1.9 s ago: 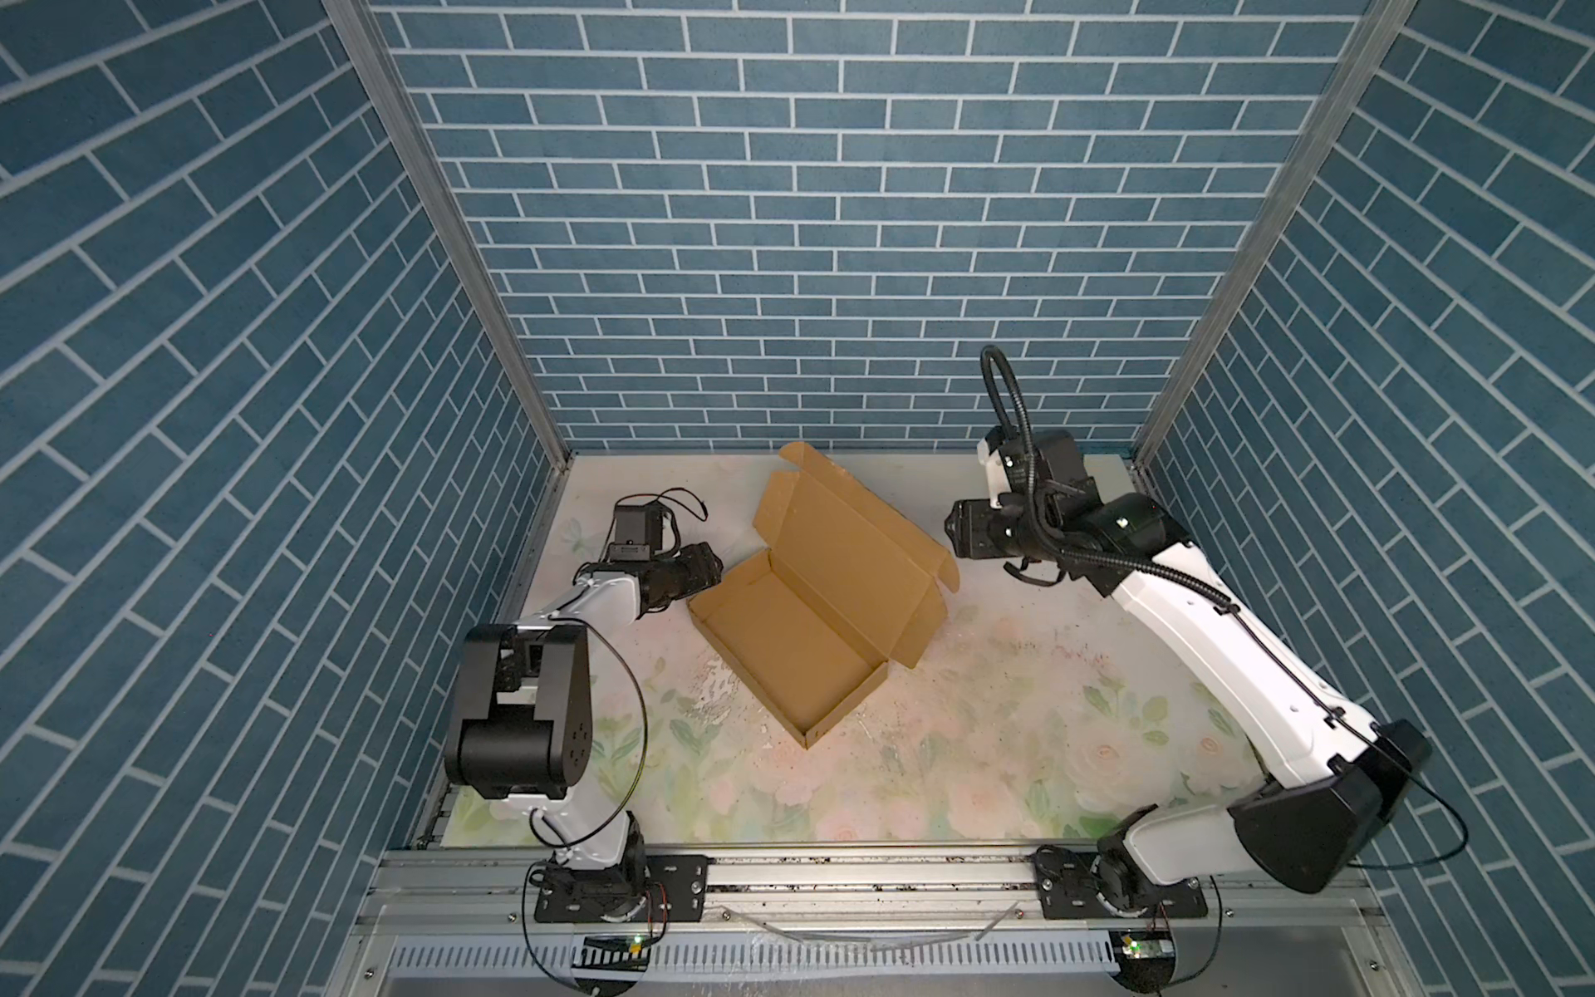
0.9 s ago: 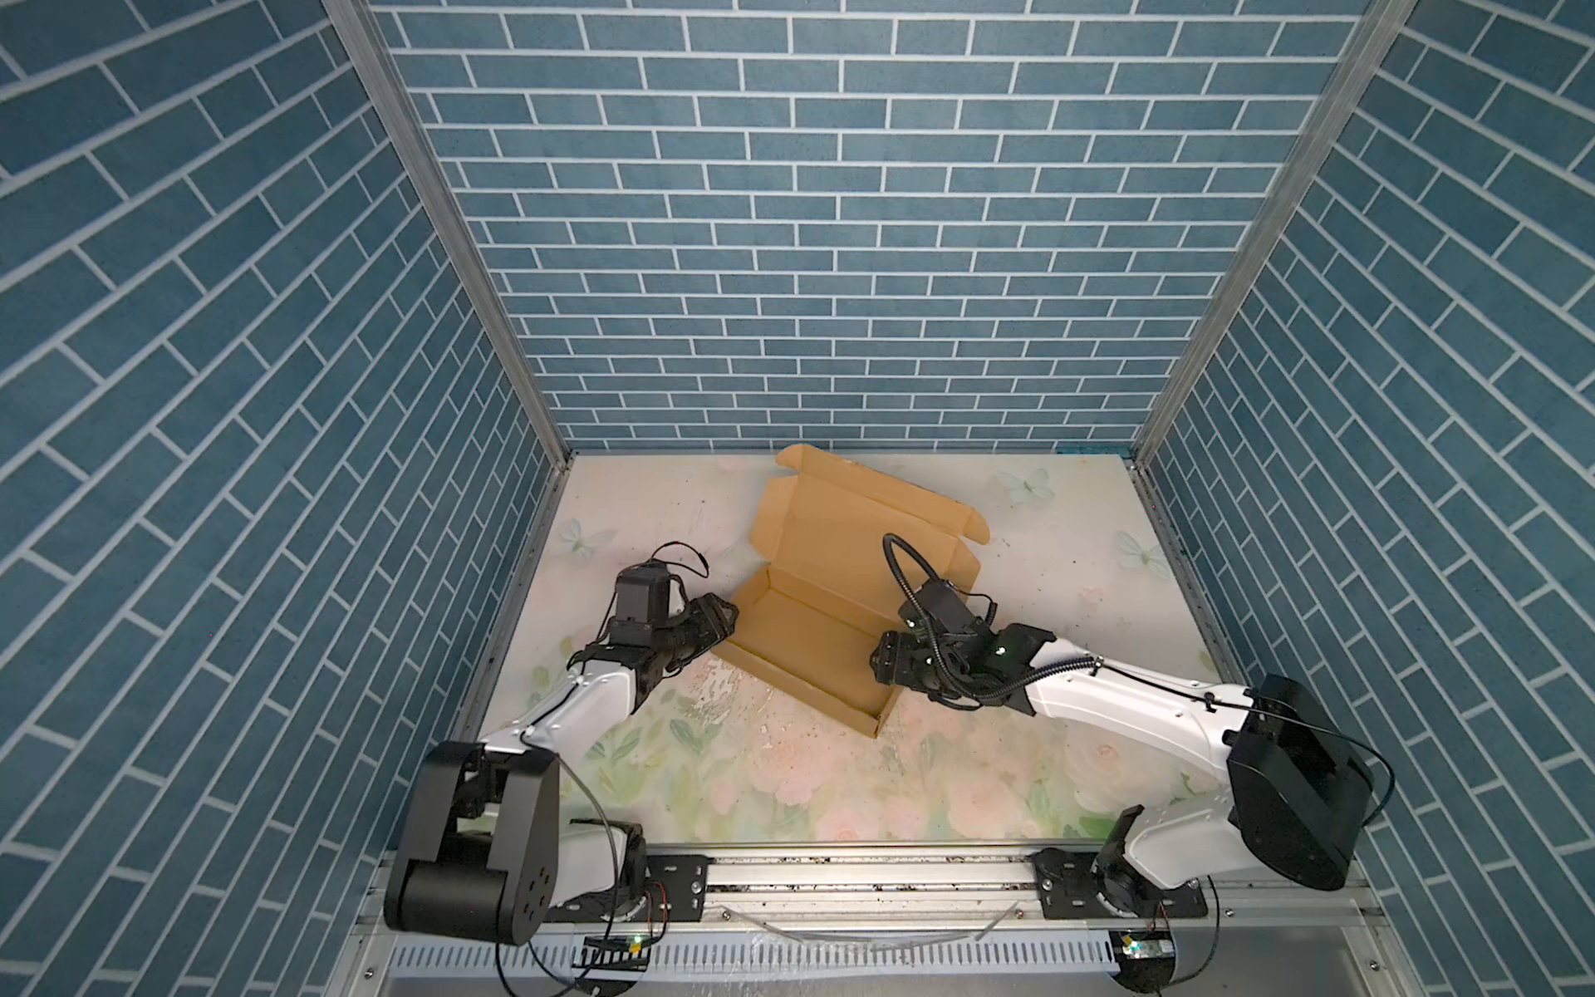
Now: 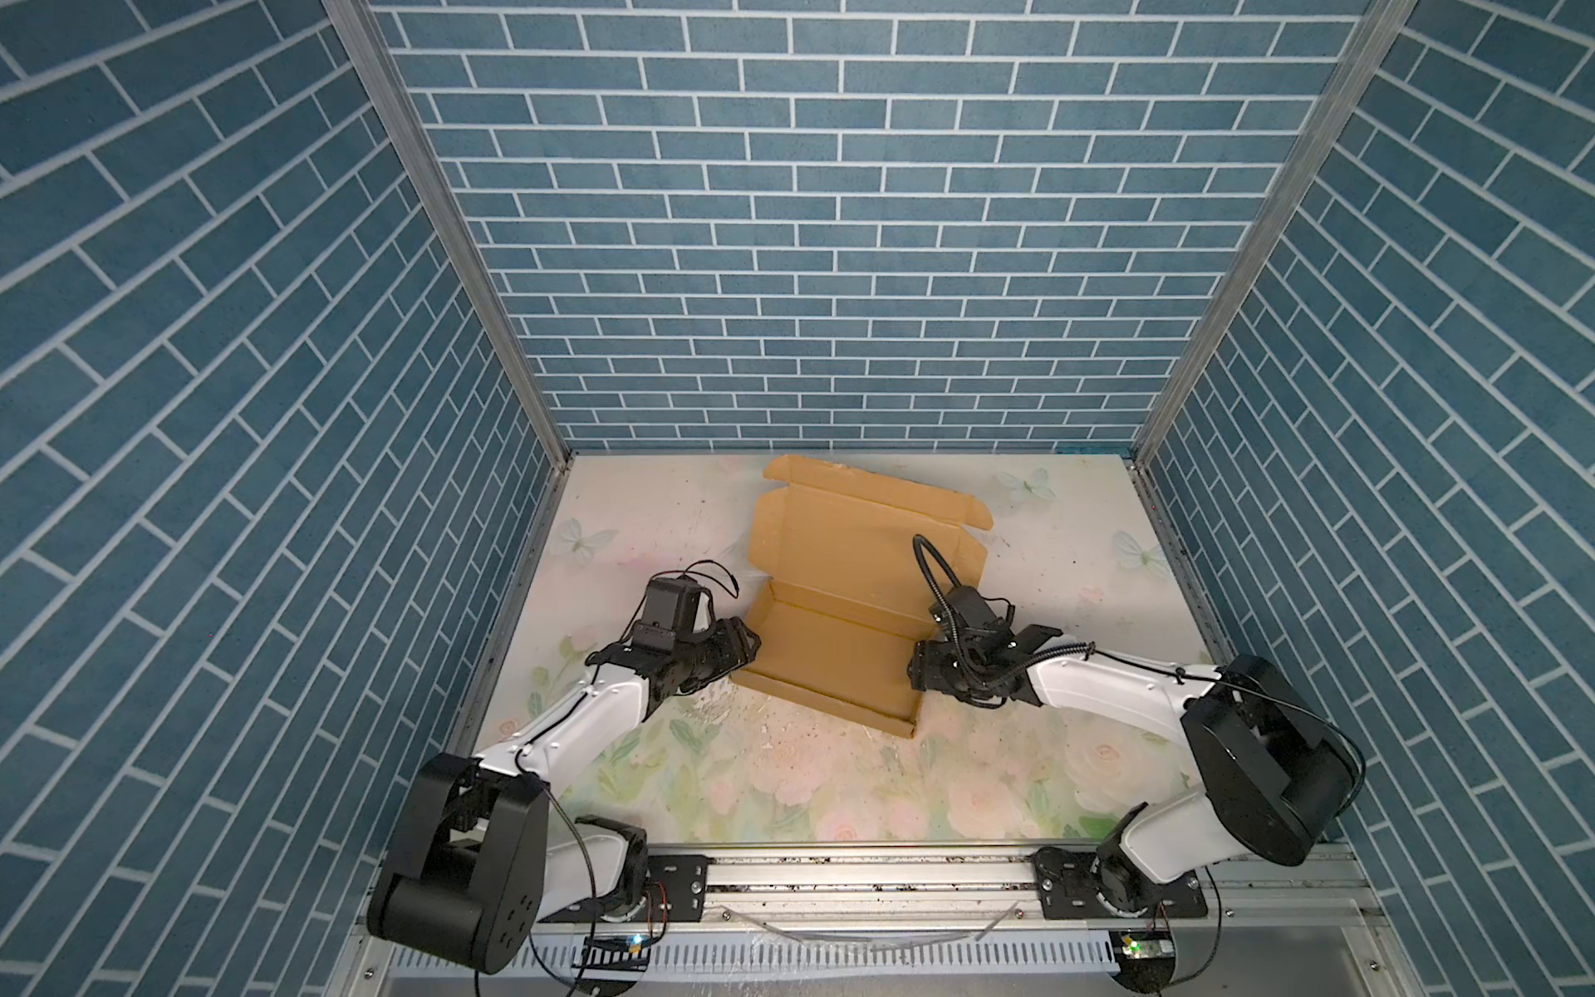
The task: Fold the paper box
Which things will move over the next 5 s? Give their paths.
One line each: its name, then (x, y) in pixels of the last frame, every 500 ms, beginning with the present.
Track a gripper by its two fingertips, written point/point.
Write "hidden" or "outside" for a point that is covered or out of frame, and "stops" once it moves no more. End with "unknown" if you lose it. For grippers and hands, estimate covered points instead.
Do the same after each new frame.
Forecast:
robot's left gripper: (727, 658)/(758, 641) (697, 630)/(730, 612) (742, 633)/(773, 621) (744, 648)/(779, 637) (697, 540)/(735, 534) (723, 518)/(758, 522) (742, 519)/(759, 522) (755, 521)/(757, 521) (759, 514)/(760, 515) (760, 522)/(761, 523) (760, 532)/(761, 532)
robot's right gripper: (910, 670)/(949, 676) (910, 656)/(952, 661) (897, 646)/(931, 652) (910, 623)/(945, 630) (953, 559)/(994, 554) (947, 538)/(982, 528) (942, 537)/(962, 531) (946, 531)/(953, 529) (954, 518)/(954, 517) (953, 517)/(954, 517) (949, 537)/(956, 537)

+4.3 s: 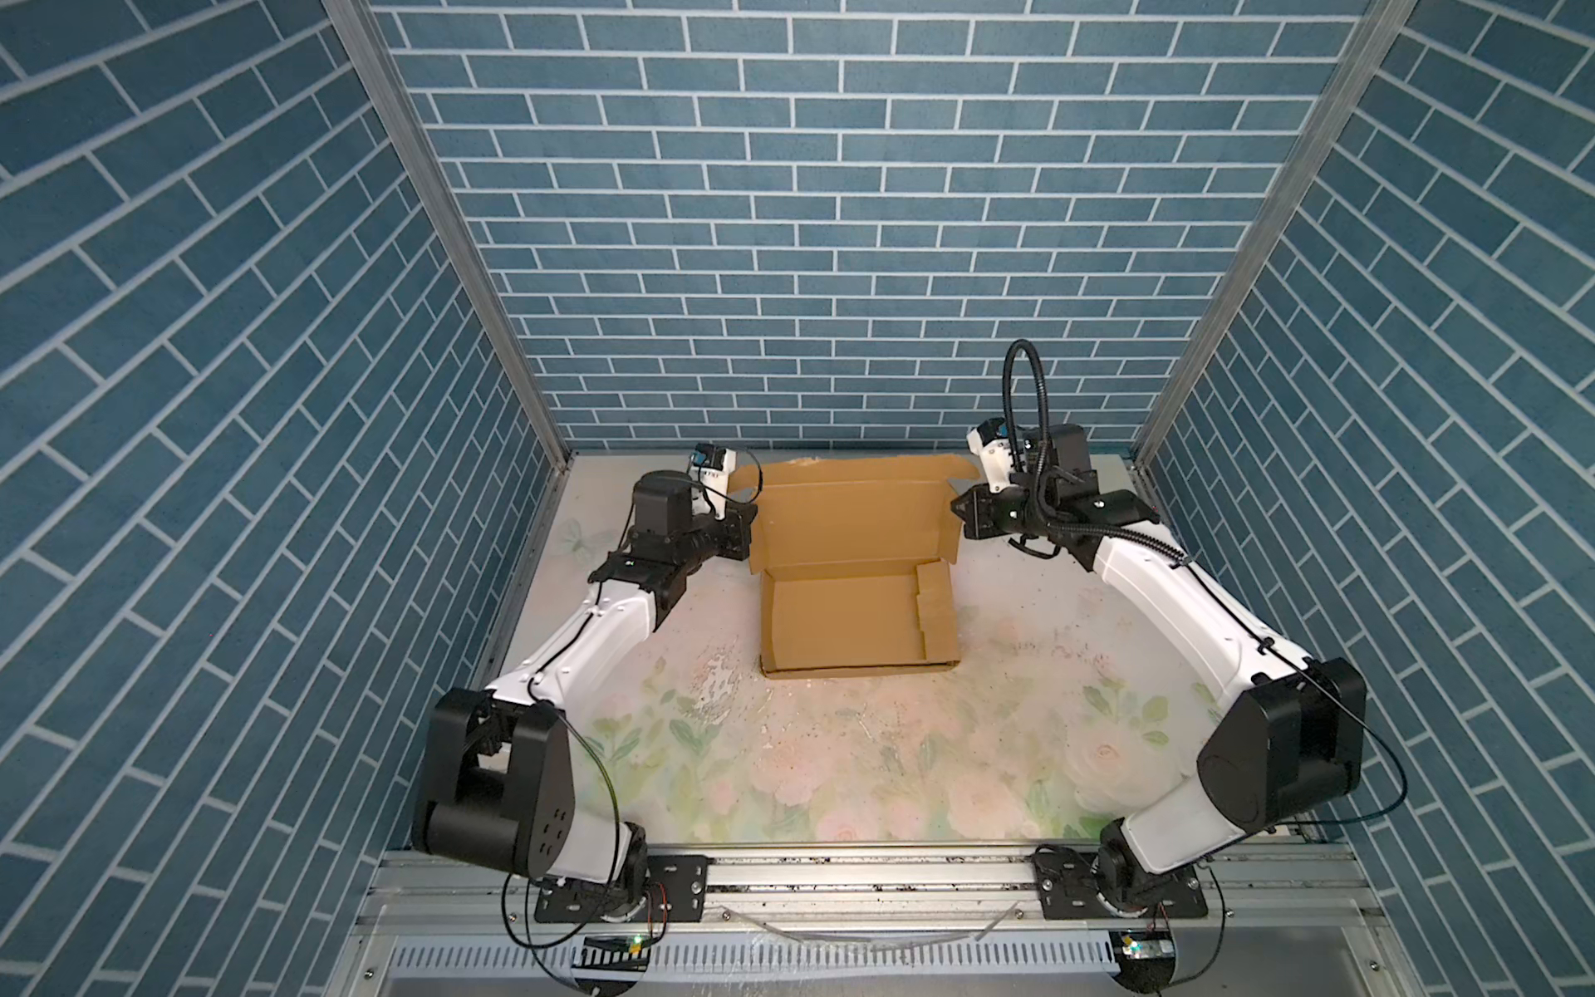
brown cardboard box: (857, 563) (859, 581) (862, 591) stops
robot's left gripper: (755, 508)/(755, 508) (760, 530)/(761, 530) (761, 540)/(762, 540) (760, 540)/(760, 540) (760, 540)/(761, 540) (761, 540)/(761, 540) (767, 542)/(768, 542) stops
robot's right gripper: (952, 505)/(953, 505) (950, 528)/(951, 528) (967, 548)/(995, 549) (989, 637)/(1008, 651) (957, 637)/(966, 645) (942, 632)/(952, 636) (947, 647)/(955, 648) (955, 642)/(957, 641) (945, 632)/(958, 629) (951, 625)/(956, 624) (956, 620)/(958, 620)

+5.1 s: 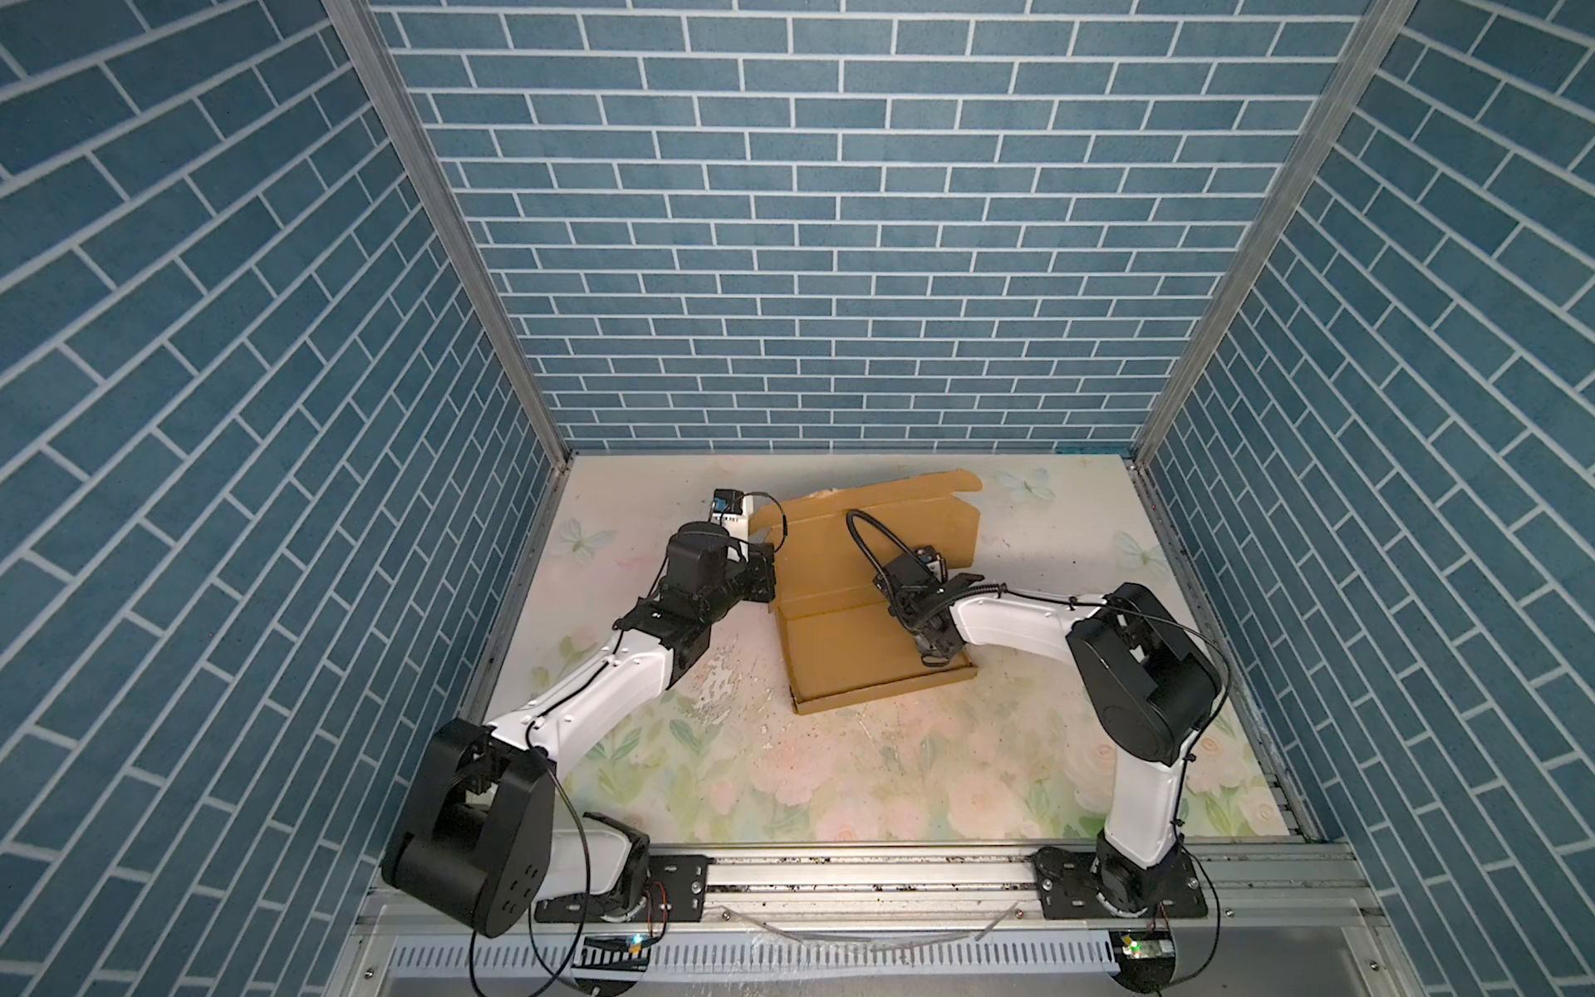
brown cardboard box: (872, 591) (875, 588) (880, 578) (880, 571) (879, 571) (876, 572) (874, 578) (872, 588) (870, 599) (872, 612) (875, 626)
robot's left gripper: (772, 548)/(772, 548) (773, 544)/(774, 544) (781, 525)/(782, 525) (785, 514)/(787, 514) (784, 513)/(785, 514) (785, 512)/(786, 512) (787, 517)/(788, 517) (784, 535)/(785, 535) (780, 545)/(782, 545) (781, 557)/(782, 557) (781, 573)/(782, 574)
robot's right gripper: (956, 620)/(957, 619) (942, 620)/(964, 616) (983, 584)/(1017, 583) (985, 532)/(1023, 528) (967, 529)/(996, 520) (967, 529)/(977, 526) (971, 533)/(972, 533) (966, 550)/(966, 550) (961, 558)/(962, 558) (962, 571)/(963, 571) (963, 584)/(964, 585)

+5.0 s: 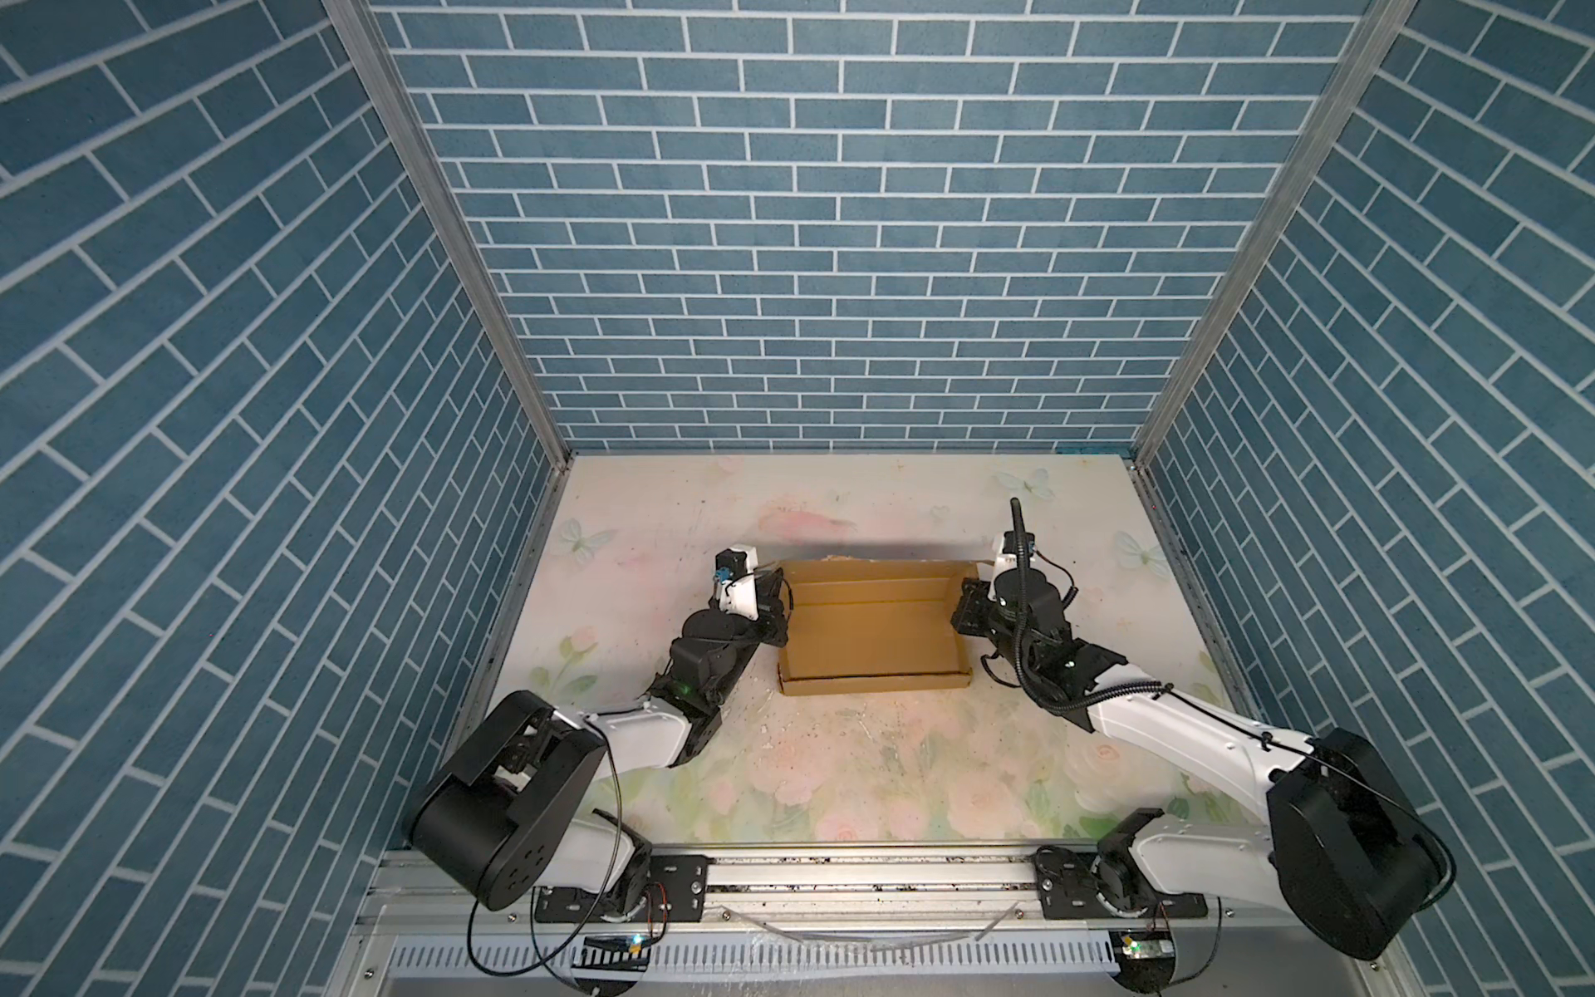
robot's left gripper: (781, 574)/(782, 574) (785, 574)/(786, 574) (788, 592)/(792, 592) (786, 611)/(787, 611) (781, 618)/(782, 618) (778, 621)/(779, 621) (760, 632)/(782, 639) (717, 627)/(757, 635) (753, 600)/(796, 610) (768, 621)/(806, 625) (770, 652)/(807, 653)
robot's right gripper: (963, 584)/(964, 585) (965, 591)/(967, 591) (966, 599)/(967, 599) (957, 633)/(966, 633) (959, 685)/(981, 681) (960, 608)/(978, 607) (918, 637)/(936, 636) (912, 649)/(929, 648) (917, 655)/(942, 654) (940, 636)/(982, 648) (924, 640)/(957, 651)

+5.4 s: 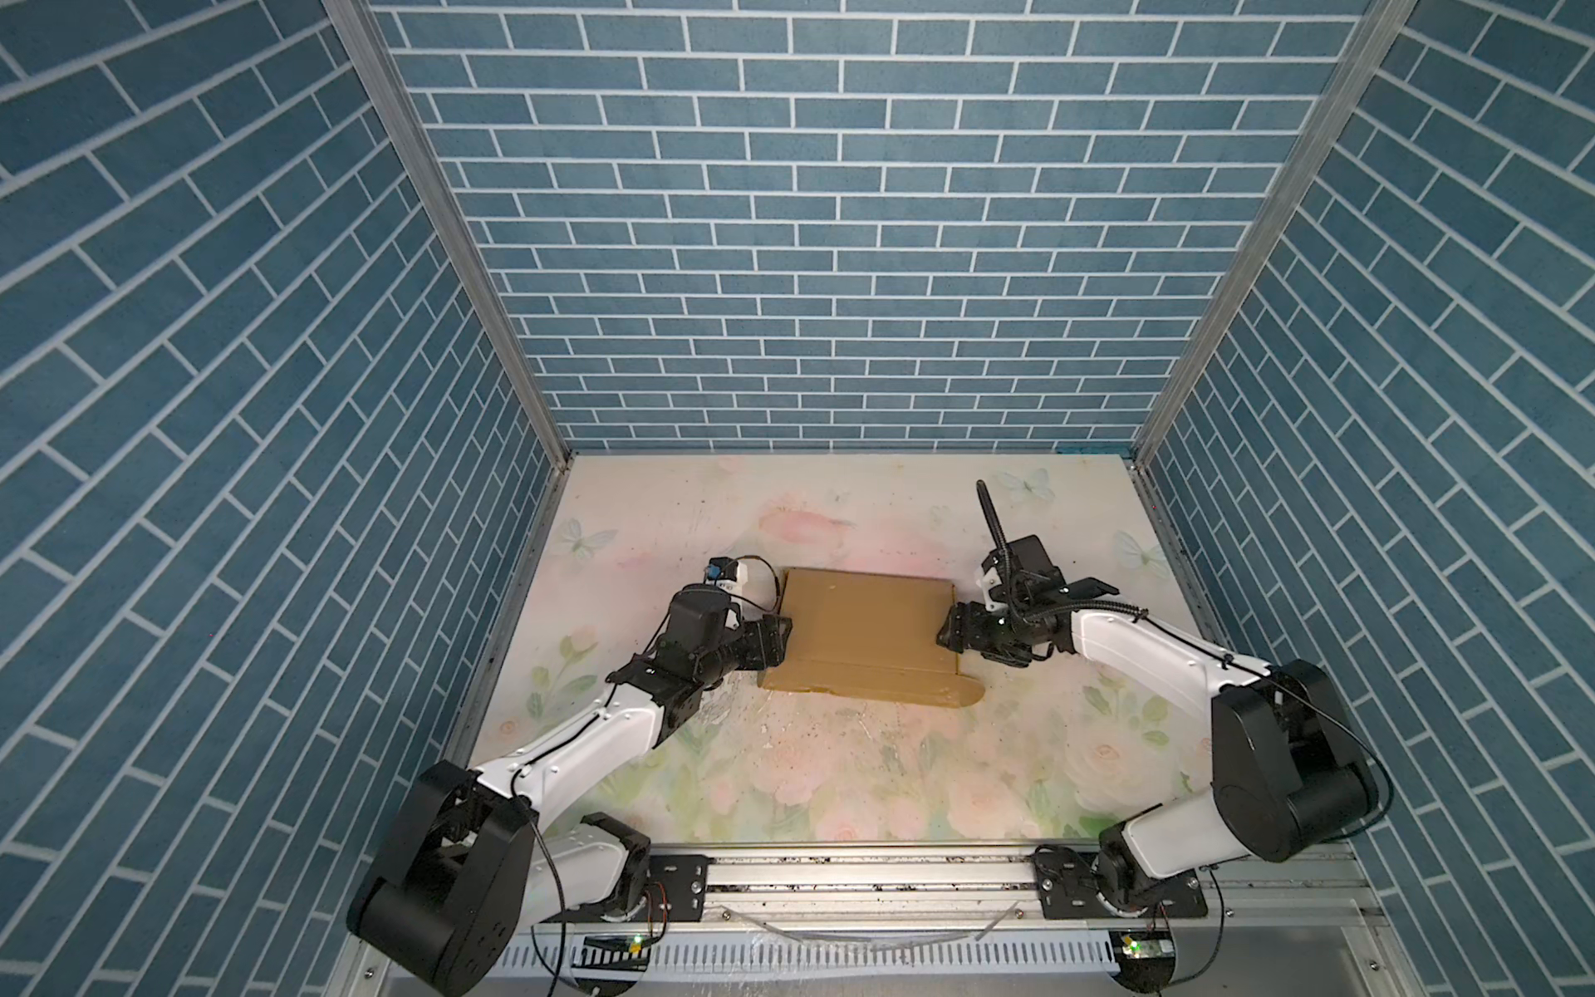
brown cardboard box: (867, 636) (865, 635) (863, 634) (862, 633) (862, 633) (856, 632) (846, 629) (841, 626) (838, 617) (840, 596) (849, 572)
robot's left gripper: (749, 624)/(790, 624) (762, 644)/(798, 642) (761, 652)/(798, 650) (748, 637)/(788, 634) (745, 628)/(784, 621) (757, 628)/(778, 621) (753, 620)/(763, 616) (750, 614)/(759, 610) (744, 615)/(759, 608) (709, 565)/(742, 561) (777, 584)/(811, 626)
robot's right gripper: (938, 640)/(979, 650) (924, 651)/(963, 657) (924, 645)/(962, 651) (934, 648)/(976, 650) (927, 624)/(971, 639) (933, 614)/(967, 640) (932, 619)/(960, 647) (907, 611)/(930, 638) (889, 611)/(904, 634) (895, 590)/(901, 611) (916, 564)/(917, 587)

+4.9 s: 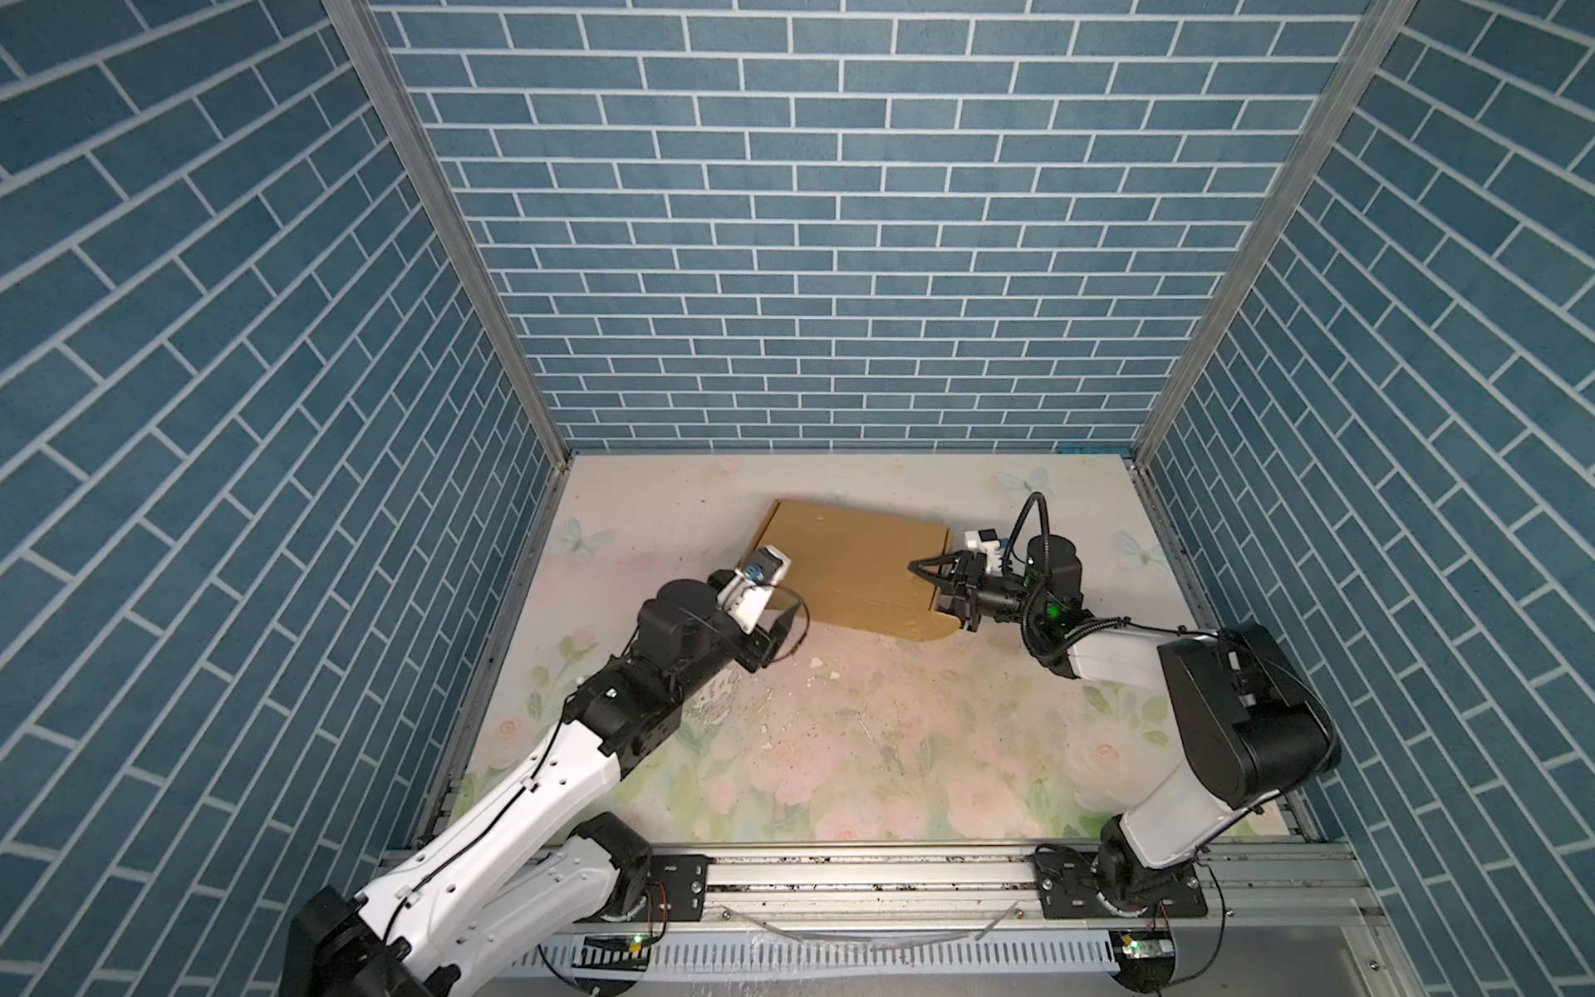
brown cardboard box: (850, 571) (846, 578) (842, 583) (839, 584) (833, 599) (836, 616) stops
robot's left gripper: (759, 574)/(798, 606) (811, 592)/(818, 644) (829, 584)/(823, 622) (826, 588)/(822, 615) (823, 597)/(821, 624) stops
robot's right gripper: (912, 566)/(914, 589) (922, 566)/(920, 593) (913, 581)/(912, 609) (911, 580)/(910, 616) (968, 560)/(964, 603) (982, 595)/(1004, 613) (941, 623)/(964, 631) (932, 601)/(949, 607) (934, 602)/(940, 604) (940, 596)/(957, 600) (951, 584)/(977, 574)

